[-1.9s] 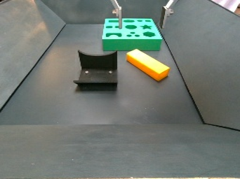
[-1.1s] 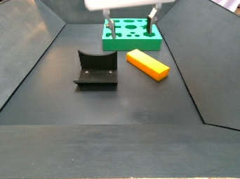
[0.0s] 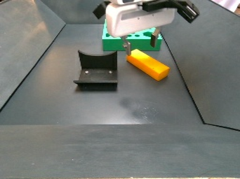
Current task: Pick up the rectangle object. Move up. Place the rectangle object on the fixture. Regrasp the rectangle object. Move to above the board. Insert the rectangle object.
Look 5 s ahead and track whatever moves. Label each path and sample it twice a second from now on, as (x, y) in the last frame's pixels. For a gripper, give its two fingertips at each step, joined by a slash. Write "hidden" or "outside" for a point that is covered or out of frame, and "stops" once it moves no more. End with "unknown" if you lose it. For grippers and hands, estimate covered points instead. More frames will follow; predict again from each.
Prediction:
yellow rectangular block: (148, 65) (148, 65) (148, 65) (148, 65) (148, 65) (150, 65) (151, 64) (152, 55) (154, 40) (158, 21) (153, 12)
gripper: (130, 54)/(151, 47) (133, 62)/(153, 56) (136, 69)/(156, 62) (138, 70)/(157, 63) (144, 69)/(152, 66) (146, 69)/(154, 65) (146, 70)/(155, 66) (148, 59)/(157, 55) (149, 46)/(159, 43) (153, 27)/(163, 24) (146, 16)/(159, 15)

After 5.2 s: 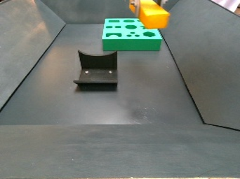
yellow rectangular block: (149, 11) (135, 10) (121, 9) (106, 16) (96, 17) (97, 21) (99, 44) (97, 55) stops
gripper: (139, 15)/(153, 14) (125, 14)/(139, 14) (112, 13)/(127, 13) (98, 18)/(113, 19) (89, 17)/(103, 17) (90, 19)/(104, 20) (91, 43)/(104, 43) (91, 59)/(103, 59) (86, 59)/(107, 59) (80, 46)/(108, 46) (76, 24)/(107, 25)

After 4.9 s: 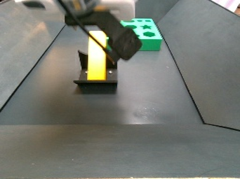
yellow rectangular block: (97, 56) (97, 56) (97, 56) (97, 56) (97, 56) (97, 56) (97, 56) (97, 56) (97, 56) (97, 56) (97, 46)
gripper: (76, 28)/(107, 28) (74, 1)/(106, 0) outside outside outside outside outside outside (83, 25)/(111, 22) (85, 44)/(111, 42) (91, 35)/(103, 34)

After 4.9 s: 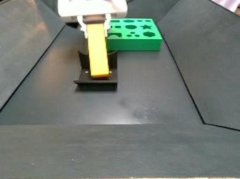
yellow rectangular block: (98, 50) (94, 28) (90, 8) hidden hidden hidden hidden hidden (123, 1) (118, 2) (116, 4)
gripper: (91, 40)/(103, 39) (87, 16)/(100, 16) outside outside outside outside outside outside outside outside outside

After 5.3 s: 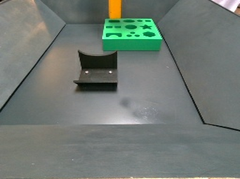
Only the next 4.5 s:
yellow rectangular block: (115, 4) (115, 5) (115, 6) (115, 7) (114, 8) (115, 8) (115, 8) (116, 9) (117, 9) (117, 12)
gripper: outside outside outside outside outside outside outside outside outside (113, 6)/(121, 6)

